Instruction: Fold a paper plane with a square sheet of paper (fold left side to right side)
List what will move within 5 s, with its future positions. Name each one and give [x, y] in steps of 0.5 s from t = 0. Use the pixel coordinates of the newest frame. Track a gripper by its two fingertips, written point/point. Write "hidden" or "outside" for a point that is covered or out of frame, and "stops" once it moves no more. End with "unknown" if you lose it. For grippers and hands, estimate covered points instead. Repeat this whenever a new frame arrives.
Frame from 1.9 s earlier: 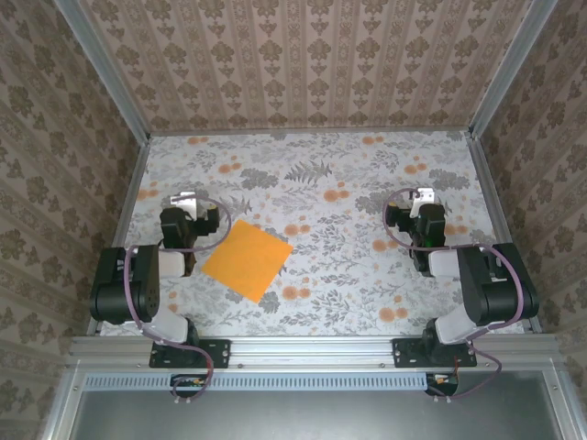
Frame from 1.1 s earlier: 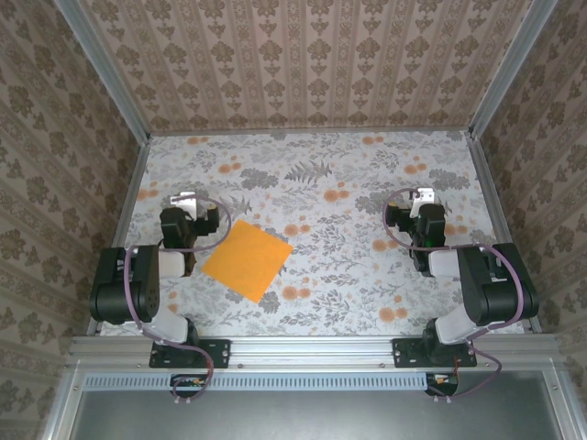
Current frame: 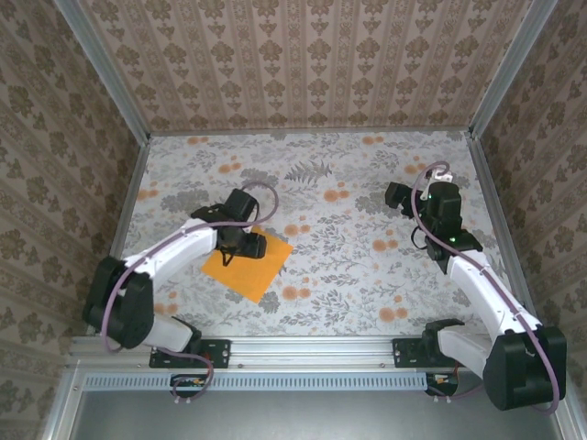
orange square paper: [248, 259] [248, 259] [286, 242] [302, 234] [304, 233] [304, 233] [303, 233] [298, 235] [294, 232] [314, 203] [315, 200]
robot's left gripper: [241, 248]/[259, 251] [256, 259]/[266, 260] [293, 242]/[300, 243] [313, 226]/[321, 227] [278, 227]/[286, 227] [282, 236]/[289, 236] [284, 237]/[290, 237] [285, 236]/[292, 235] [257, 217]/[267, 215] [252, 191]/[266, 192] [269, 165]/[277, 184]
robot's right gripper: [394, 186]/[425, 195] [389, 188]/[420, 196] [387, 190]/[418, 198] [374, 198]/[404, 206] [332, 210]/[363, 214] [320, 223]/[351, 223] [314, 230]/[344, 230] [309, 232]/[327, 232] [308, 230]/[316, 230] [315, 198]/[319, 197] [321, 191]/[322, 188]

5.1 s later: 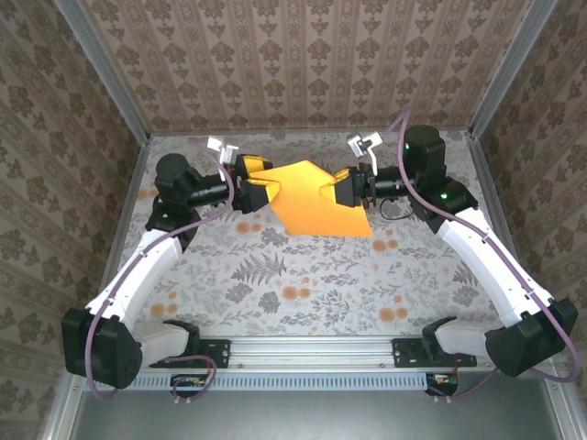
orange square paper: [315, 201] [315, 196] [317, 209] [316, 245] [310, 251] [314, 250] [317, 249] [317, 247] stops
robot's left gripper: [271, 165]/[278, 185] [284, 178]/[284, 179] [297, 206]/[297, 206] [299, 235]/[299, 235] [288, 236]/[294, 233] [303, 230]/[311, 225] [308, 230]/[313, 225] [309, 228]/[312, 226] [305, 229]/[310, 226] [294, 235]/[307, 231] [299, 244]/[311, 241]
robot's right gripper: [321, 191]/[321, 188] [327, 175]/[329, 172] [341, 195]/[365, 194] [338, 231]/[344, 233] [332, 250]/[334, 250] [329, 248]/[332, 248] [331, 238]/[340, 241] [314, 238]/[322, 243] [317, 239]/[317, 239] [330, 243]/[330, 243] [332, 245]/[333, 245]

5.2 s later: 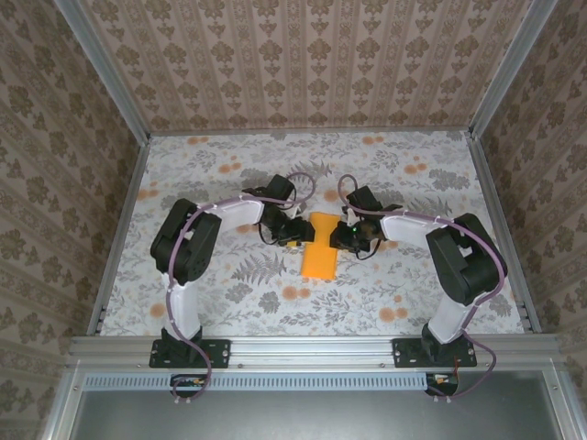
robot's right gripper: [332, 246]/[338, 247] [346, 232]/[362, 236] [351, 232]/[367, 236] [350, 231]/[367, 236] [349, 231]/[365, 236] [344, 240]/[345, 240] [334, 243]/[334, 244] [334, 243]/[334, 243] [336, 237]/[337, 237] [338, 235]/[338, 235] [333, 241]/[333, 241]

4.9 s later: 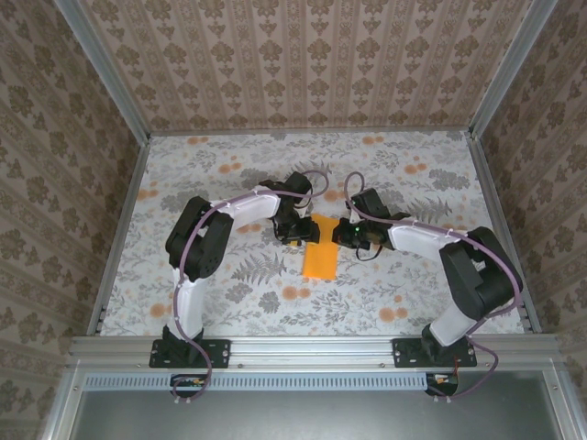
robot's left gripper: [300, 246]/[314, 245] [300, 246]/[314, 245] [297, 244]/[315, 244] [319, 237]/[323, 236] [314, 249]/[317, 249] [302, 252]/[304, 252] [310, 243]/[311, 243] [314, 250]/[315, 250] [314, 251]/[315, 251] [314, 251]/[315, 251] [308, 266]/[309, 266]
robot's right gripper: [334, 239]/[334, 239] [333, 246]/[333, 246] [333, 246]/[333, 246] [333, 246]/[333, 246] [333, 246]/[333, 246] [333, 246]/[333, 246] [333, 246]/[333, 246] [332, 246]/[332, 246] [324, 234]/[324, 234] [318, 230]/[318, 231] [319, 230]/[319, 230]

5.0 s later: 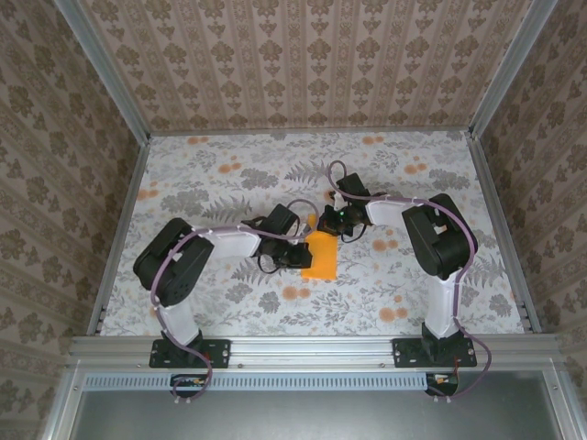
robot's left gripper: [308, 267]/[309, 267] [301, 280]/[302, 280] [304, 244]/[306, 243] [313, 256]/[315, 256] [314, 257]/[316, 257] [316, 256]/[317, 256] [316, 252]/[320, 251] [313, 243]/[316, 242] [312, 237]/[315, 235] [306, 215]/[310, 213] [306, 214]/[309, 213]
robot's right gripper: [319, 230]/[319, 230] [318, 230]/[318, 230] [316, 227]/[316, 227] [315, 226]/[316, 227] [328, 234]/[328, 234] [329, 262]/[329, 262] stops

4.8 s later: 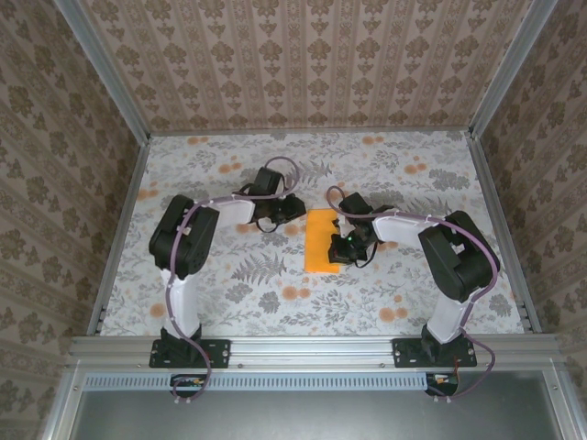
robot's left gripper: [301, 214]/[305, 212] [316, 221]/[318, 220] [314, 218]/[316, 217] [313, 214]/[316, 213] [307, 204]/[310, 202] [292, 196]/[296, 195] [313, 224]/[316, 223] [314, 223]/[316, 222] [314, 223]/[317, 222] [304, 213]/[317, 214] [325, 252]/[344, 272]
robot's right gripper: [332, 263]/[332, 263] [333, 262]/[333, 262] [333, 263]/[333, 263] [334, 262]/[334, 262] [334, 261]/[334, 261] [330, 247]/[339, 249] [337, 231]/[351, 238] [336, 247]/[348, 254] [332, 250]/[340, 256] [328, 230]/[334, 235] [327, 227]/[333, 231]

